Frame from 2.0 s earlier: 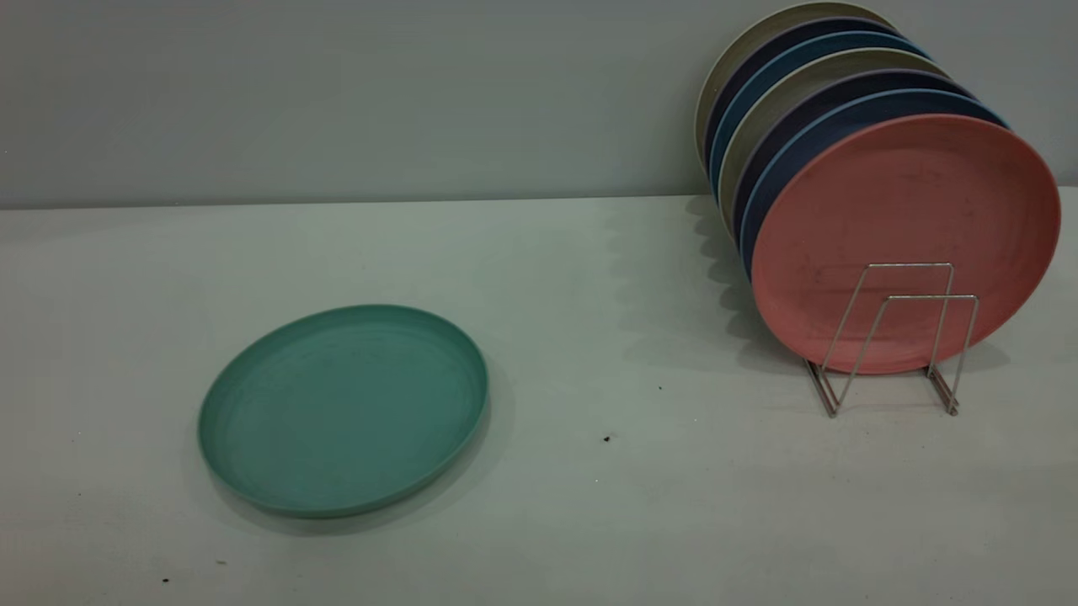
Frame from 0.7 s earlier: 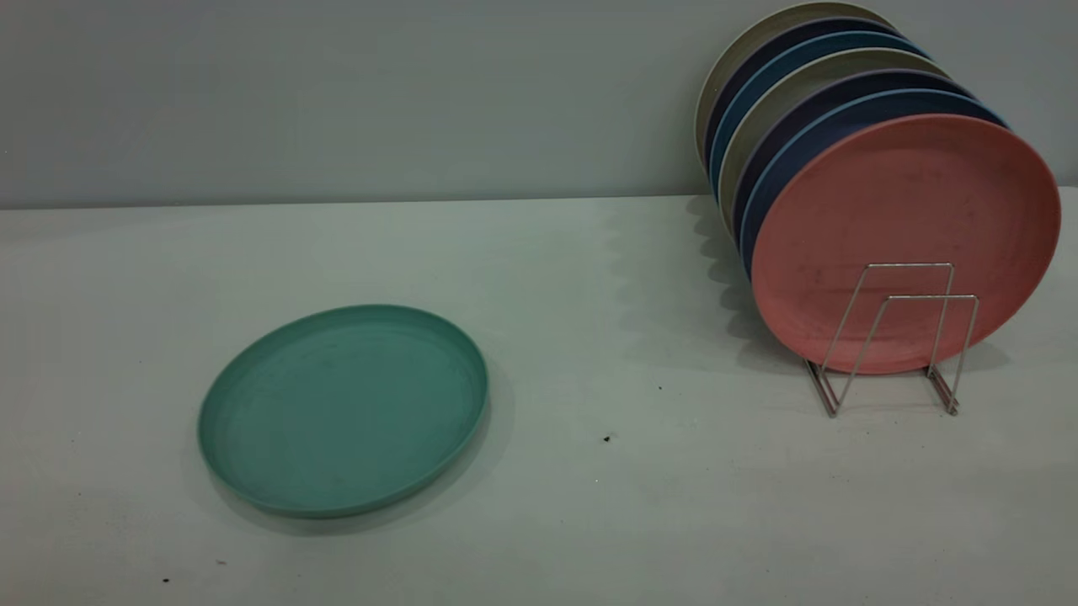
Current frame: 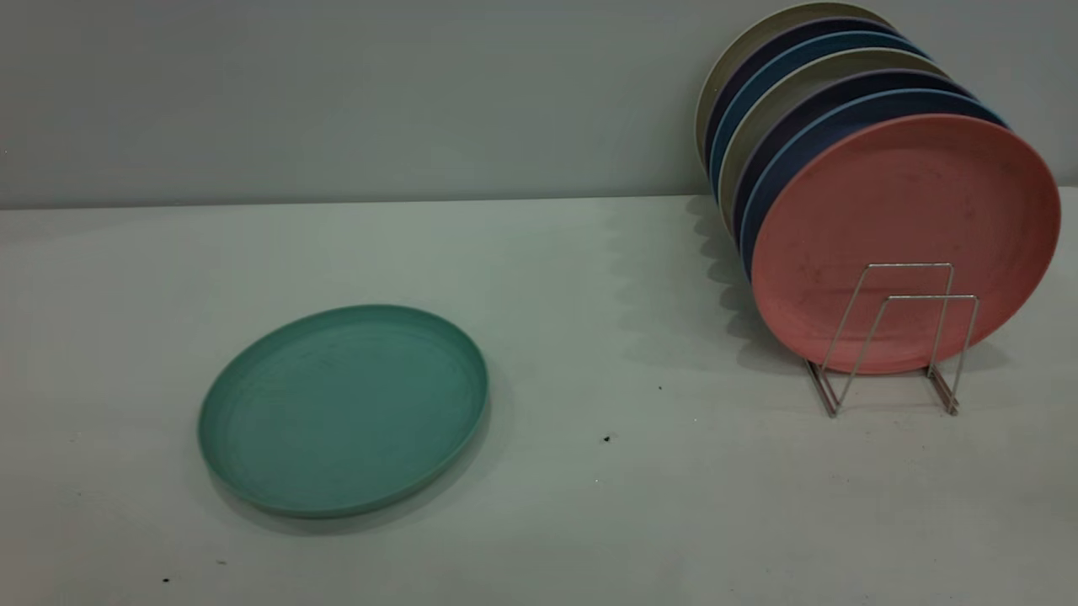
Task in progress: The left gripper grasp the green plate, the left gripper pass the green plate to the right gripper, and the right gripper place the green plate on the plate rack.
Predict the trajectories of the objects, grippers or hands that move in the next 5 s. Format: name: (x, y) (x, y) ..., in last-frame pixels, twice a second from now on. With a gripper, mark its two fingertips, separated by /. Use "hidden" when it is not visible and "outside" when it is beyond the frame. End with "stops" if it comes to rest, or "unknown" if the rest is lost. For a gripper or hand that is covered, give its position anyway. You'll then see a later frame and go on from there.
green plate: (344, 409) (344, 409) (344, 409) (347, 408) (353, 408) (401, 366) (458, 317) (530, 271) (621, 227) (712, 184) (811, 148)
robot's left gripper: outside outside outside/(70, 304) (143, 420)/(215, 406) (216, 449)/(266, 431) (254, 434)/(256, 433) (346, 293)/(347, 293) (392, 305)/(394, 305) (413, 326)/(444, 305) (350, 212)/(392, 192) (290, 89)/(329, 75)
robot's right gripper: outside outside (714, 141)/(774, 149) (573, 268)/(637, 278) (579, 258)/(645, 275) (655, 212)/(713, 249) (641, 202)/(677, 255) (631, 241)/(661, 285) (661, 302)/(670, 311) (721, 243)/(727, 243) outside

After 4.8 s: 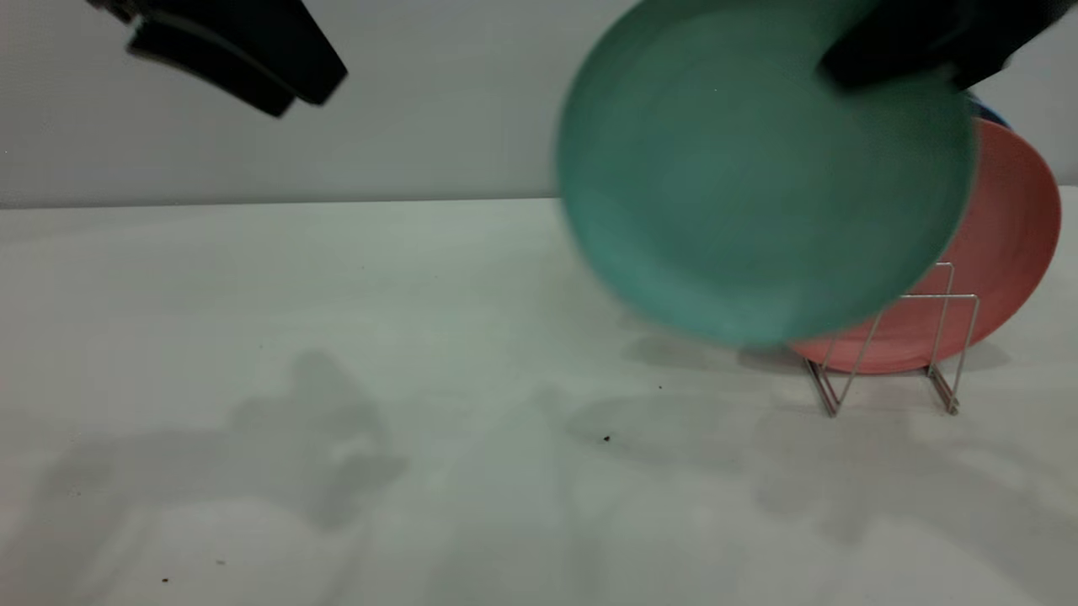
green plate: (766, 158) (879, 133) (926, 138) (922, 167) (918, 197) (902, 266) stops
robot's left gripper: (294, 99)/(333, 86) (288, 90)/(328, 76) (288, 91)/(328, 77) (288, 92)/(328, 78) (288, 92)/(328, 77) (288, 86)/(329, 72) outside outside outside outside outside
robot's right gripper: (841, 62)/(845, 53) outside (1023, 10)/outside (998, 98)/(999, 87) (983, 79)/(992, 56) (909, 65)/(926, 34) outside outside outside outside outside

